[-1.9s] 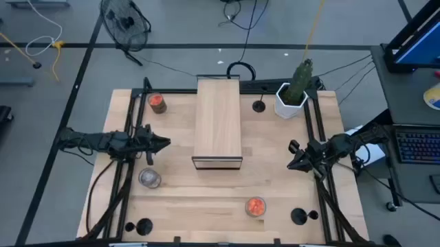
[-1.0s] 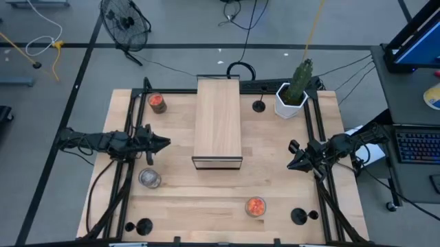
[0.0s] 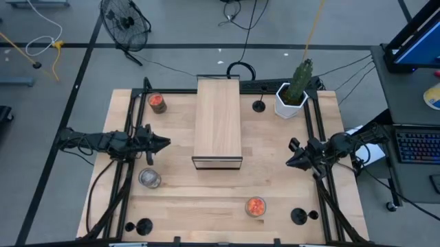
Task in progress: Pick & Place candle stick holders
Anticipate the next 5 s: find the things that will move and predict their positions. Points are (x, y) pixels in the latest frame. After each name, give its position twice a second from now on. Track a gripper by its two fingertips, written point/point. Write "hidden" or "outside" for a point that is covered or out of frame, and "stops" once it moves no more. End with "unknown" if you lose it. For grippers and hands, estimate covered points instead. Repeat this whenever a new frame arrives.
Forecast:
robot's left gripper: (170, 140)/(171, 143) (170, 140)/(171, 143) (170, 139)/(171, 142) (169, 133)/(169, 135) (165, 133)/(164, 135) (177, 163)/(178, 165) (156, 180)/(158, 182) (135, 201)/(138, 202) (122, 206)/(125, 208) (122, 214)/(124, 216) (122, 219)/(124, 222)
robot's right gripper: (284, 166)/(284, 165) (282, 161)/(282, 160) (283, 160)/(283, 160) (285, 159)/(284, 158) stops

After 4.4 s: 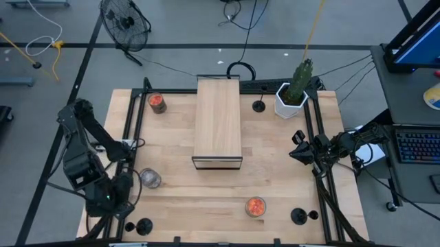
robot's left gripper: (120, 212)/(122, 214) (121, 219)/(123, 221) (125, 220)/(127, 222) (124, 218)/(129, 224) (123, 217)/(128, 223) (126, 216)/(131, 222) (125, 217)/(130, 222) (125, 221)/(130, 226) (126, 218)/(131, 224) (129, 221)/(131, 223) (131, 222)/(132, 223)

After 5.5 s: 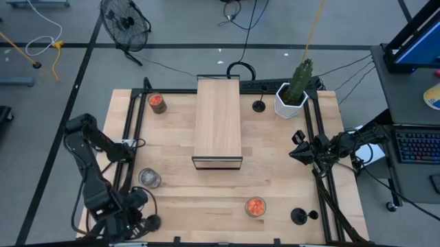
black candlestick holder: (147, 222) (157, 222) (171, 216) (184, 209) (193, 205) (197, 202) (204, 198) (212, 190) (217, 185) (220, 183) (220, 183)
robot's left gripper: (138, 219)/(138, 219) (150, 219)/(150, 219) (163, 215)/(164, 215) (175, 203)/(175, 203) (180, 198)/(181, 199) (183, 195)/(184, 195) (189, 189)/(189, 190) (197, 181)/(197, 182) (202, 176)/(202, 176) (204, 177)/(204, 178) (205, 177)/(205, 178)
robot's right gripper: (287, 158)/(287, 157) (295, 151)/(295, 150) (309, 143)/(309, 142) (288, 139)/(287, 138) (270, 147)/(270, 147) (250, 162)/(250, 161) (239, 164)/(239, 163) (238, 162)/(238, 161) (222, 173)/(222, 169) (212, 177)/(210, 167) (209, 185)/(207, 174)

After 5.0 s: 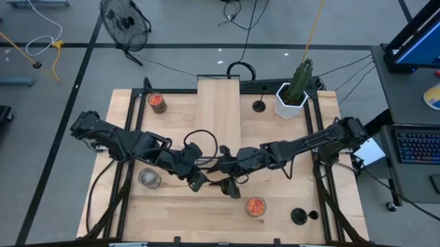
black candlestick holder: (220, 183) (227, 185) (233, 186) (235, 187) (235, 187) (235, 187) (235, 187) (236, 187) (235, 186) (235, 185) (238, 174)
robot's left gripper: (205, 177)/(205, 178) (212, 179)/(212, 179) (217, 181)/(218, 182) (219, 182)/(219, 182) (219, 182)/(219, 183) (218, 184)/(220, 186) (218, 185)/(220, 188) (218, 185)/(220, 187) (215, 181)/(221, 187) (206, 172)/(210, 179) (193, 164)/(198, 173)
robot's right gripper: (209, 185)/(207, 174) (211, 186)/(209, 175) (212, 188)/(210, 180) (213, 186)/(212, 183) (213, 187)/(213, 187) (213, 188)/(213, 188) (214, 189)/(214, 188) (214, 189)/(214, 188) (214, 189)/(214, 188) (215, 188)/(215, 188) (222, 174)/(222, 174)

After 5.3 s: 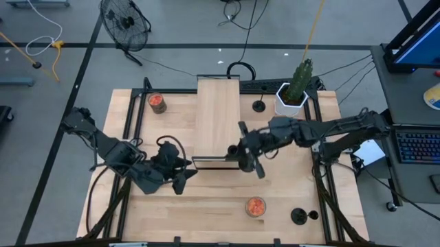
black candlestick holder: (241, 159) (238, 139) (235, 120) (229, 98) (226, 85) (225, 80) (228, 76) (228, 76) (228, 77) (227, 78) (225, 79)
robot's left gripper: (193, 162)/(198, 170) (204, 157)/(209, 166) (206, 143)/(210, 151) (189, 129)/(192, 136) (184, 124)/(187, 131) stops
robot's right gripper: (225, 156)/(225, 156) (224, 138)/(224, 137) (222, 114)/(222, 113) (216, 87)/(216, 86) (214, 72)/(214, 71) (216, 64)/(216, 64) (221, 61)/(221, 60) (222, 60)/(222, 60) (221, 61)/(222, 61) (218, 65)/(220, 64) (217, 66)/(222, 61)

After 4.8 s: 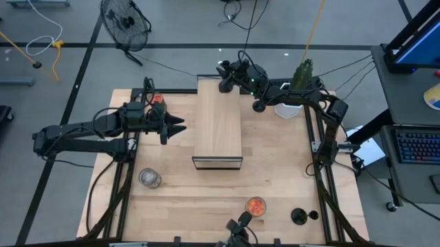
robot's right gripper: (217, 66)/(221, 62) (216, 68)/(223, 61) (218, 73)/(227, 64) (229, 87)/(237, 77) (248, 89)/(256, 79) (257, 85)/(266, 76) (261, 85)/(270, 77) (261, 87)/(270, 78) (264, 89)/(271, 81) (265, 89)/(270, 83) (264, 89)/(268, 85)

